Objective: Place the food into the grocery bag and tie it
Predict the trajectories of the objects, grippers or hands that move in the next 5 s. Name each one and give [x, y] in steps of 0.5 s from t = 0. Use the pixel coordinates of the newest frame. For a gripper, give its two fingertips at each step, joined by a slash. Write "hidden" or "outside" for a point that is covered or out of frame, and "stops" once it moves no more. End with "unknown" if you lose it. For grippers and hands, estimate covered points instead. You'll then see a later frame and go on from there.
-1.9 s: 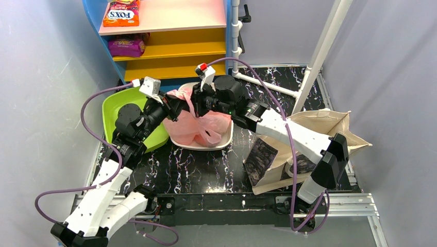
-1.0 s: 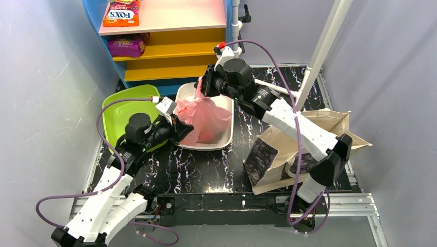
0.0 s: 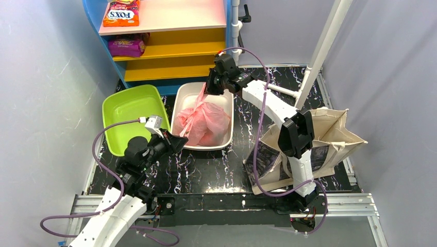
robot's left gripper: [187, 139]/[188, 139] [186, 139]/[187, 140] [179, 135]/[193, 139] [187, 126]/[193, 127] [191, 122]/[192, 122] [184, 137]/[184, 137] [179, 141]/[179, 141] [173, 133]/[185, 135] [185, 120]/[193, 121] [188, 125]/[194, 126] [192, 130]/[192, 131]
robot's right gripper: [204, 91]/[204, 91] [206, 95]/[206, 95] [209, 88]/[209, 88] [207, 91]/[207, 91] [206, 91]/[206, 91] [212, 90]/[212, 90] [211, 97]/[211, 97] [217, 90]/[217, 90] [212, 95]/[212, 95] stops

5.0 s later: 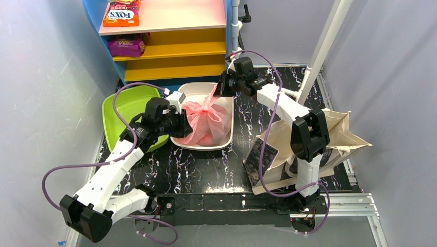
pink plastic bag: [203, 121] [204, 121] [202, 121] [201, 121] [202, 103] [203, 109] [203, 117] stops
robot's left gripper: [190, 129]/[193, 130] [188, 132]/[189, 132] [180, 146]/[181, 146] [176, 147]/[177, 147] [175, 124]/[176, 124] [175, 113]/[176, 113] [173, 136]/[177, 136] [154, 110]/[178, 111] [139, 68]/[165, 66] [125, 28]/[150, 23] [117, 19]/[140, 12]
robot's right gripper: [212, 94]/[212, 94] [213, 94]/[213, 94] [211, 96]/[211, 96] [211, 98]/[211, 98] [214, 85]/[214, 85] [219, 66]/[219, 66] [222, 95]/[223, 95] [221, 88]/[231, 88] [229, 84]/[241, 83] [233, 95]/[245, 93] [240, 99]/[253, 96]

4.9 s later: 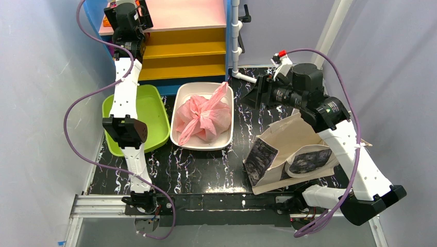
beige canvas tote bag: [302, 150] [302, 150] [302, 150] [302, 150] [302, 150] [302, 150] [301, 150] [297, 151] [268, 151] [256, 150] [254, 147]
orange Fox's candy packet: [122, 12] [121, 12] [120, 11] [119, 16] [132, 24] [166, 34] [198, 43] [196, 45] [193, 46] stops
robot's left gripper: [119, 21]/[140, 15] [119, 21]/[132, 17] [122, 19]/[123, 19] [120, 27]/[121, 27] [129, 27]/[130, 26] [144, 25]/[145, 25] [176, 30]/[177, 30] [185, 34]/[186, 34] [182, 34]/[183, 35] [178, 34]/[179, 34] [177, 35]/[178, 36]
robot's right gripper: [240, 100]/[253, 97] [237, 101]/[250, 99] [236, 102]/[248, 100] [238, 99]/[251, 97] [258, 103]/[275, 102] [273, 110]/[291, 111] [281, 116]/[303, 117] [266, 116]/[287, 117] [268, 122]/[269, 122] [228, 133]/[229, 133] [238, 125]/[256, 118]

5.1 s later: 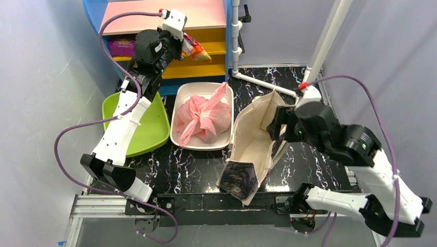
orange Fox's candy packet: [195, 48] [202, 51] [218, 56] [227, 63] [238, 74] [256, 99] [262, 120] [264, 143] [262, 142] stops
robot's left gripper: [182, 36]/[183, 36] [190, 39]/[191, 39] [210, 45]/[211, 46] [219, 52]/[220, 53] [235, 66]/[235, 67] [256, 94]/[256, 96] [259, 88]/[265, 111] [246, 66]/[259, 90] [198, 36]/[220, 51] [136, 29]/[163, 31] [111, 51]/[134, 45]
robot's right gripper: [268, 127]/[288, 126] [271, 125]/[291, 129] [271, 129]/[281, 132] [273, 127]/[292, 134] [272, 135]/[272, 135] [279, 137]/[279, 137] [278, 136]/[278, 136] [277, 136]/[277, 136] [275, 135]/[275, 135] [271, 134]/[271, 134] [269, 134]/[269, 134]

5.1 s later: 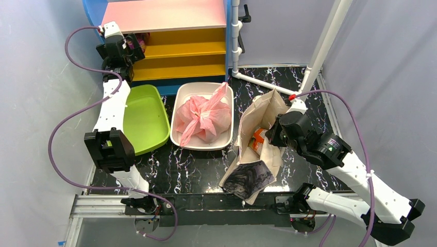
purple snack packet: [128, 45] [128, 45] [128, 45] [128, 45] [128, 45] [130, 44] [134, 44] [137, 45] [140, 47] [153, 50] [185, 54]
robot's left gripper: [114, 58]/[135, 50] [124, 58]/[143, 51] [125, 51]/[144, 44] [125, 46]/[145, 39] [123, 48]/[138, 43] [128, 49]/[133, 47] [128, 49]/[129, 49] [126, 52]/[127, 51] [124, 47]/[125, 47] [144, 41]/[145, 41] [188, 43]/[189, 44]

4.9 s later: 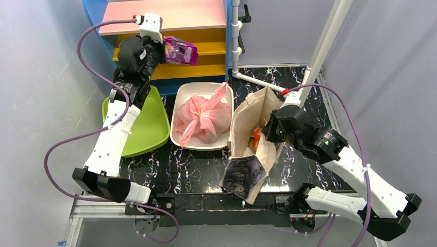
purple snack packet: [180, 51] [214, 70] [235, 88] [240, 105] [242, 121] [242, 136] [239, 146] [240, 149] stops
robot's left gripper: [164, 40]/[165, 40] [204, 49]/[205, 50] [232, 76]/[232, 78] [235, 89]/[235, 90] [242, 110]/[242, 111] [242, 136]/[242, 137] [241, 154]/[241, 155] [240, 147]/[238, 169] [229, 131]/[234, 156] [206, 109]/[223, 129] [185, 94]/[206, 108]

